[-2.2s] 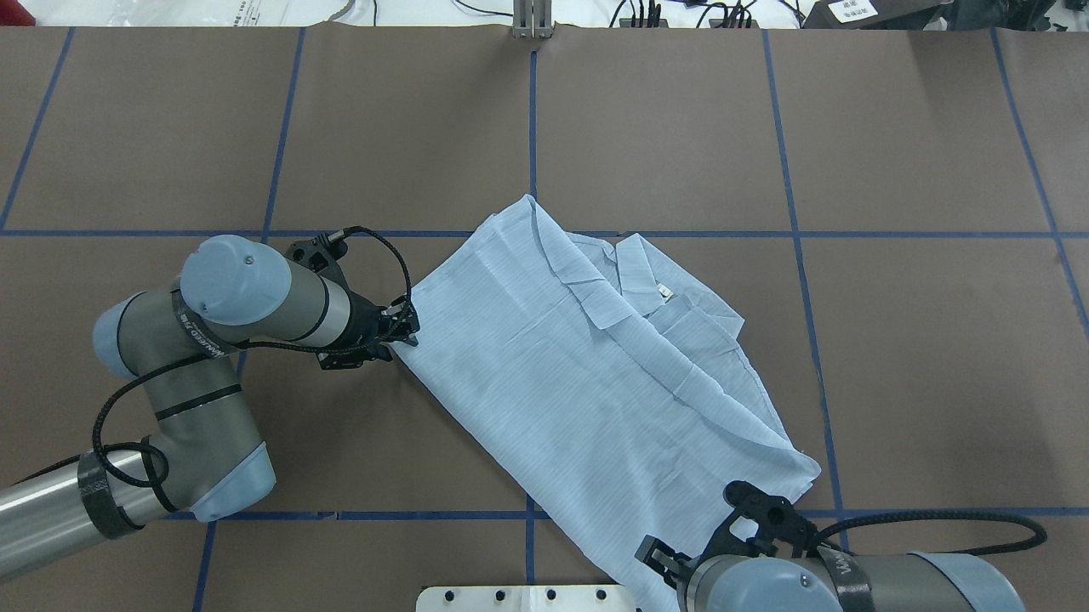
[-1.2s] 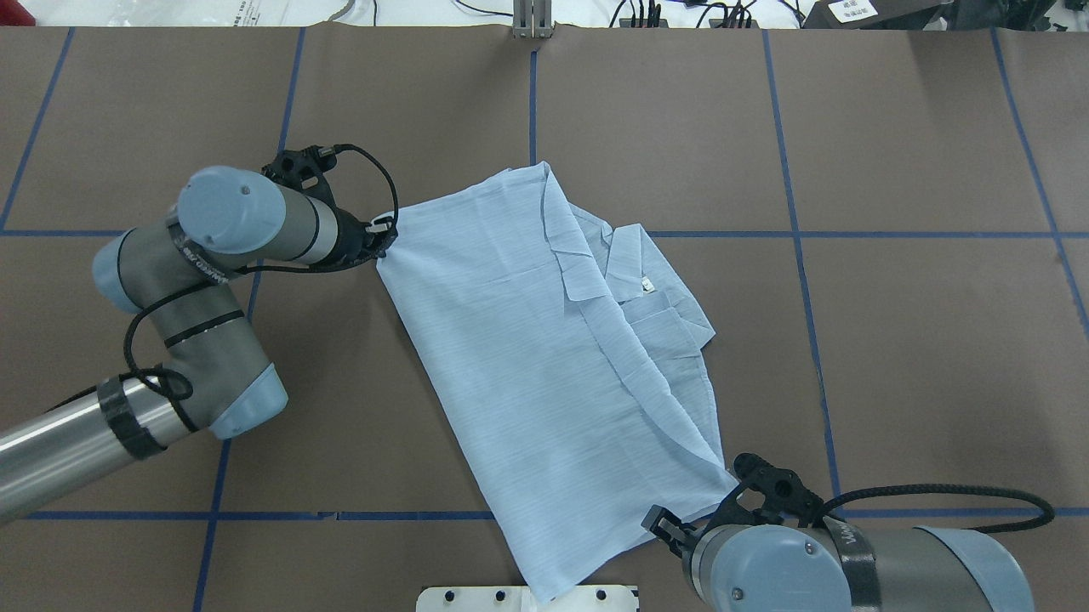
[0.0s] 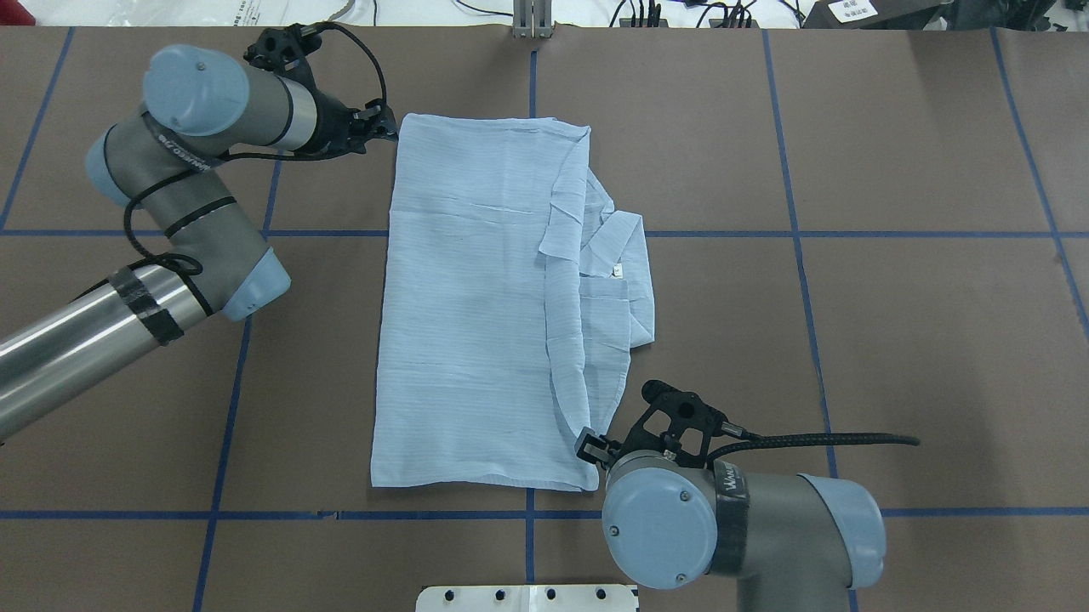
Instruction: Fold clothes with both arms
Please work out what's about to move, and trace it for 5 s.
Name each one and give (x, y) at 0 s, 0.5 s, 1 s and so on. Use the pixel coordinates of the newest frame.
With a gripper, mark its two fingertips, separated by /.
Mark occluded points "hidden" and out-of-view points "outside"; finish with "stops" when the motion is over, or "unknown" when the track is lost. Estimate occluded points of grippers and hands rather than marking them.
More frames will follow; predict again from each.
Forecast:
robot's left gripper: (366, 147)/(395, 135) (353, 149)/(383, 138) (339, 155)/(369, 143) (334, 155)/(365, 143) (331, 152)/(362, 139) (325, 145)/(358, 132) stops
robot's right gripper: (606, 446)/(669, 479) (589, 456)/(656, 465) (573, 458)/(640, 454) (573, 447)/(637, 436) (596, 427)/(659, 414) (647, 415)/(712, 400) (637, 405)/(705, 401) (592, 399)/(649, 439) (575, 425)/(607, 488) (555, 429)/(576, 493) (555, 434)/(575, 498)

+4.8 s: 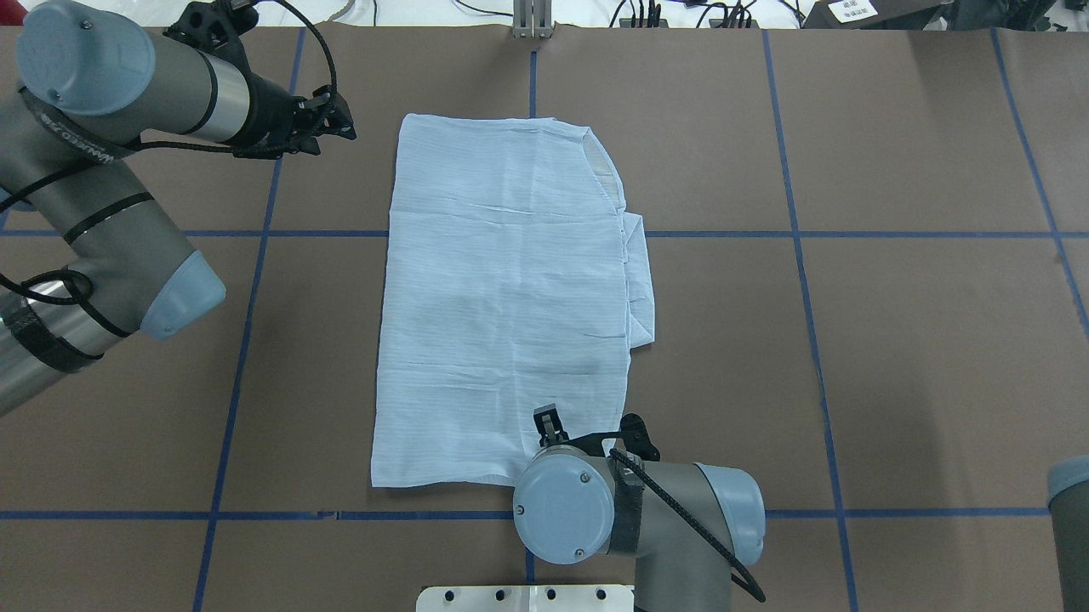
robot's left gripper: (320, 147)/(353, 133) (320, 147)/(353, 132) (319, 147)/(353, 132) (319, 147)/(352, 133) (319, 148)/(352, 134) (319, 149)/(352, 135) (367, 231)/(397, 210) (402, 392)/(430, 366) (377, 477)/(409, 447) (378, 501)/(410, 470) (380, 508)/(413, 477)
robot's right gripper: (554, 432)/(574, 496) (557, 439)/(577, 501) (558, 450)/(575, 503) (557, 464)/(571, 504) (564, 461)/(569, 476) (566, 466)/(566, 467) (579, 469)/(580, 470) stops

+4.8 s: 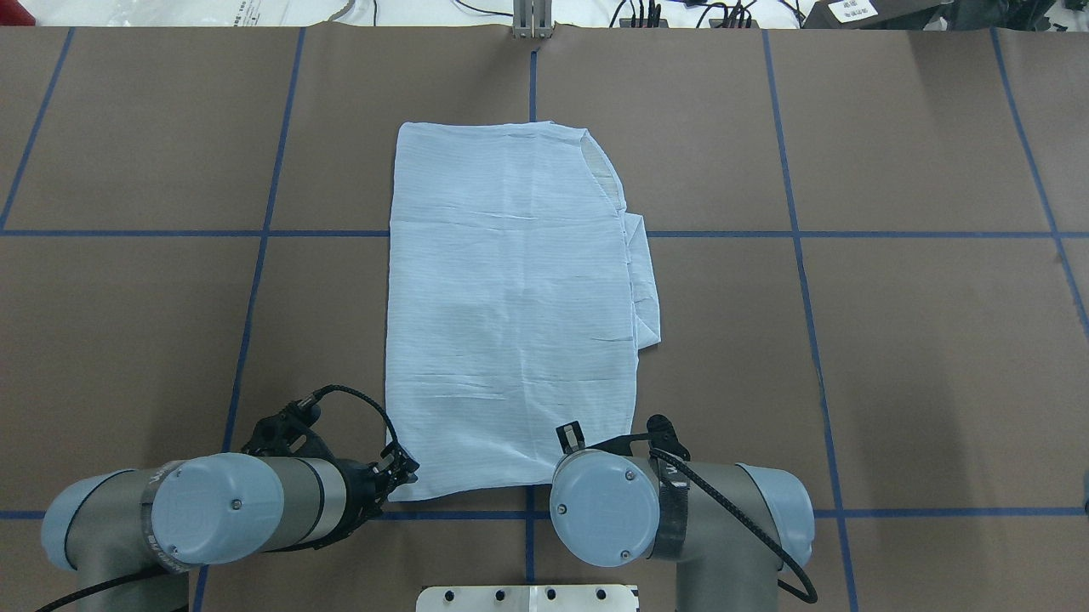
light blue shirt: (514, 306) (514, 306) (514, 306) (514, 306) (517, 311) (529, 352) (532, 335) (534, 311) (533, 295) (531, 278) (530, 268)
robot's left gripper: (379, 505)/(412, 474) (381, 513)/(414, 483) (387, 517)/(415, 491) (399, 485)/(399, 485) (404, 474)/(405, 474) (426, 539)/(426, 539) (443, 470)/(443, 470) (445, 328)/(446, 328) (438, 235)/(438, 234) (432, 183)/(433, 183) (432, 163)/(432, 163)
robot's right gripper: (582, 473)/(582, 474) (581, 473)/(582, 474) (581, 474)/(581, 475) (581, 474)/(581, 475) (584, 480)/(584, 481) (601, 526)/(601, 527) (614, 475)/(614, 476) (607, 356)/(607, 357) (588, 247)/(589, 248) (569, 185)/(569, 186) (567, 169)/(568, 169)

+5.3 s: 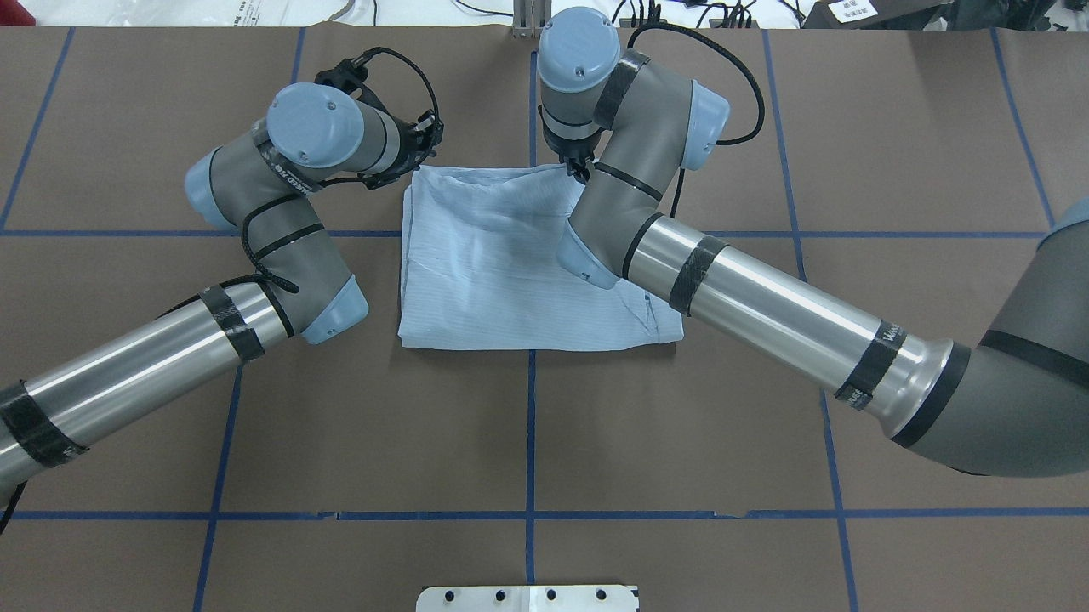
robot's left gripper: (418, 161)/(430, 152) (387, 132)/(410, 116) (280, 118)/(307, 114) (81, 109)/(110, 120) outside outside outside outside outside stops
robot's right gripper: (568, 162)/(572, 169) (585, 104)/(622, 139) (734, 96)/(791, 121) (960, 113)/(1027, 120) outside outside outside outside outside stops

